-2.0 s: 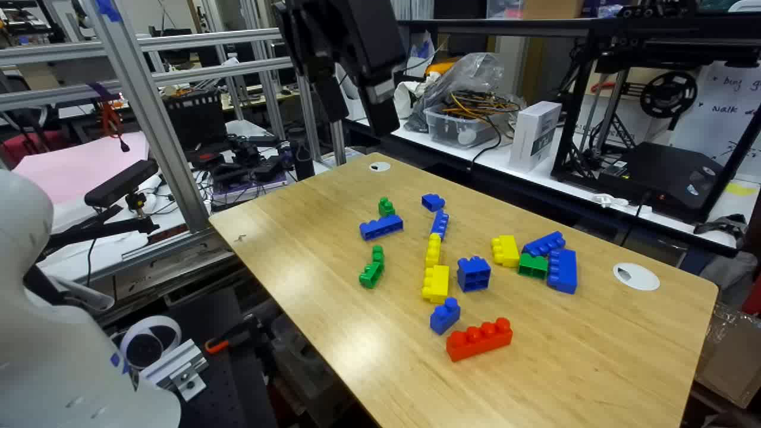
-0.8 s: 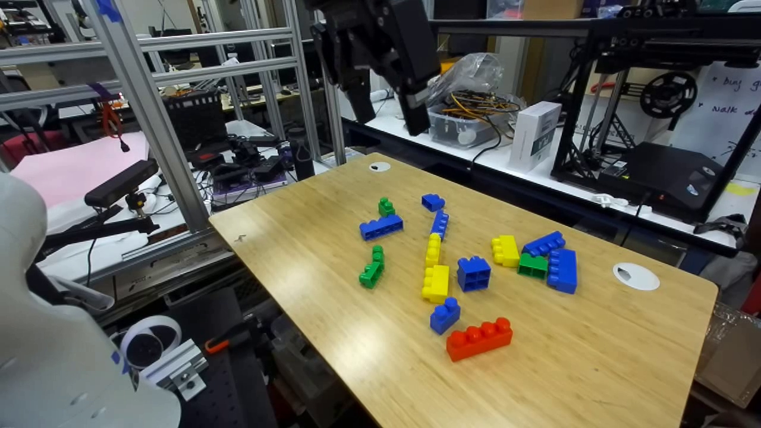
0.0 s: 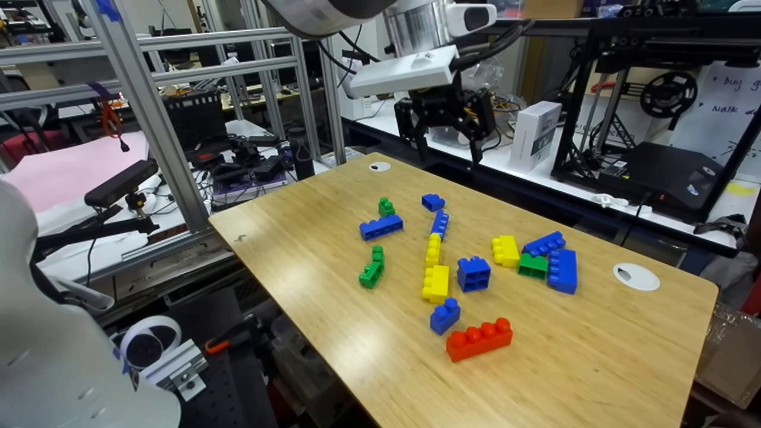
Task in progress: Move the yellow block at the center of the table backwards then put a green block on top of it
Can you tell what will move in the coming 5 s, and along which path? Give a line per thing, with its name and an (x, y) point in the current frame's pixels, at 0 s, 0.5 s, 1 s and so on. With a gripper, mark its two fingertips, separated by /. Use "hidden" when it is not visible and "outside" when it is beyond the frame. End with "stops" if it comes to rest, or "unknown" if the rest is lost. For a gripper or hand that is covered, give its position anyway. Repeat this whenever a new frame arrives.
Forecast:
long yellow block: (433, 250) (433, 250) (433, 250) (433, 250) (433, 250) (433, 250) (433, 250) (435, 250) (427, 218) (412, 175) (392, 192)
gripper: (479, 159)/(430, 160) (485, 158)/(436, 159) (472, 167)/(427, 166) (481, 203)/(440, 201) (479, 228)/(444, 224) (461, 238)/(428, 231) (455, 255)/(423, 247) (449, 252)/(427, 247) (448, 241)/(436, 238) (420, 170)/(407, 169) (356, 171)/(343, 171)

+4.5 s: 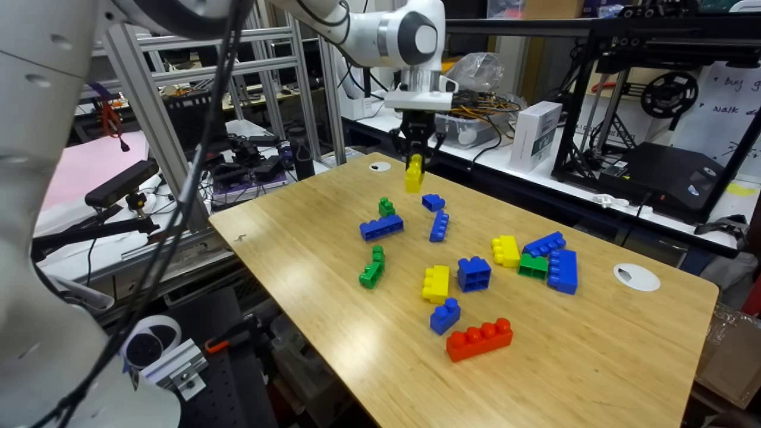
long yellow block: (414, 174) (393, 191) (372, 208) (353, 225) (345, 231) (343, 235) (343, 240) (344, 243) stops
gripper: (424, 173)/(411, 172) (357, 170)/(345, 169) (364, 201)/(352, 199) (362, 222)/(350, 220) (354, 227)/(343, 224) (353, 233)/(342, 231) (351, 236)/(340, 234) (352, 241)/(341, 238) (362, 233)/(336, 231) (388, 173)/(355, 173) (436, 176)/(405, 170)

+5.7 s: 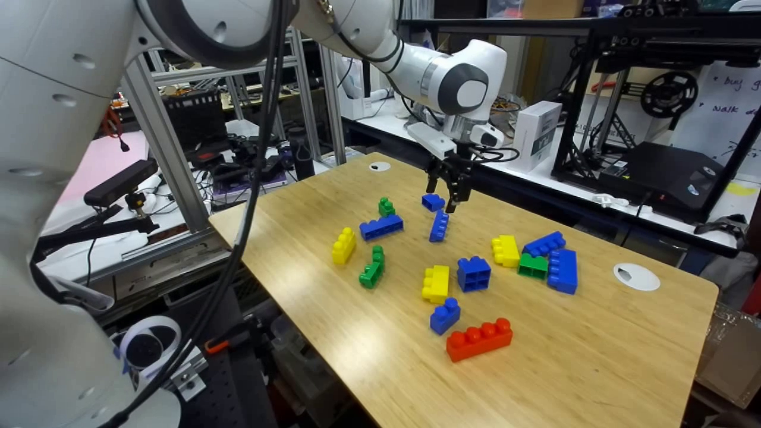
gripper: (450, 212)/(431, 194) (424, 226)/(418, 205) (412, 239)/(411, 219) (407, 242)/(406, 222) (400, 242)/(396, 220) (400, 242)/(396, 221) (400, 240)/(396, 219) (398, 243)/(395, 222) (392, 250)/(389, 229) (386, 252)/(383, 232) (383, 262)/(379, 242)

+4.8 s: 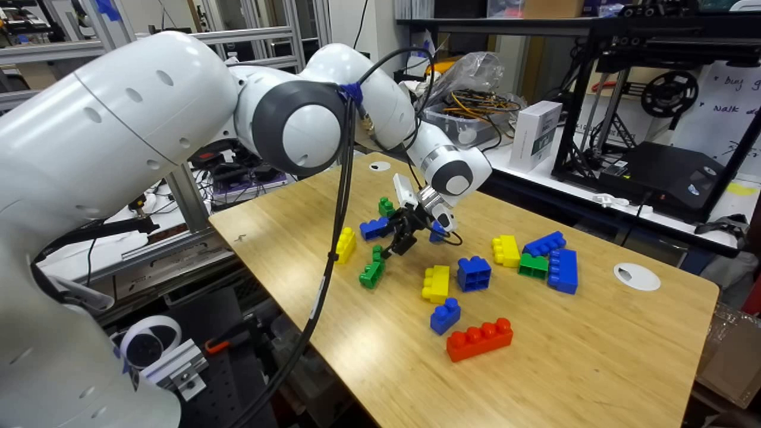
small green block: (378, 257) (378, 257) (378, 257) (377, 257) (376, 255) (376, 243) (375, 220) (365, 207) (348, 211) (342, 217) (344, 223)
gripper: (383, 258)/(380, 238) (382, 264)/(379, 245) (382, 265)/(379, 245) (378, 270)/(375, 250) (376, 268)/(374, 251) (375, 266)/(374, 251) (379, 236)/(379, 221) (364, 216)/(367, 200) (343, 222)/(349, 209) (336, 227)/(343, 216) (339, 234)/(346, 223)

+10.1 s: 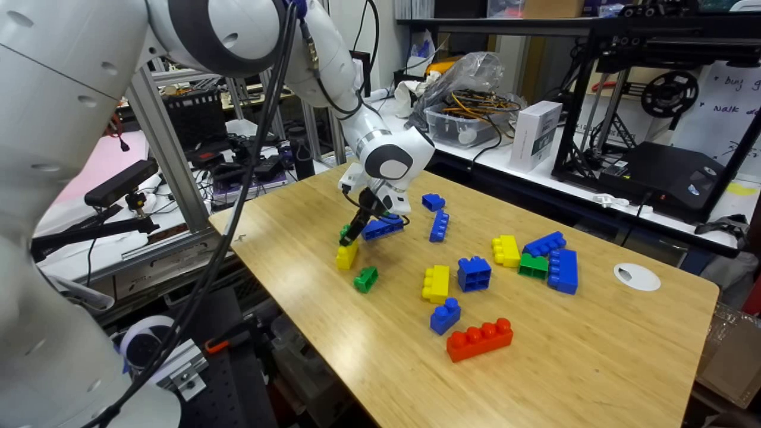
gripper: (344, 245)/(352, 229) (345, 245)/(352, 229) (349, 231)/(356, 214) (352, 226)/(357, 211) (356, 221)/(357, 214) (353, 215)/(353, 215) (346, 225)/(346, 225) (348, 230)/(348, 230) (347, 234)/(347, 234) stops

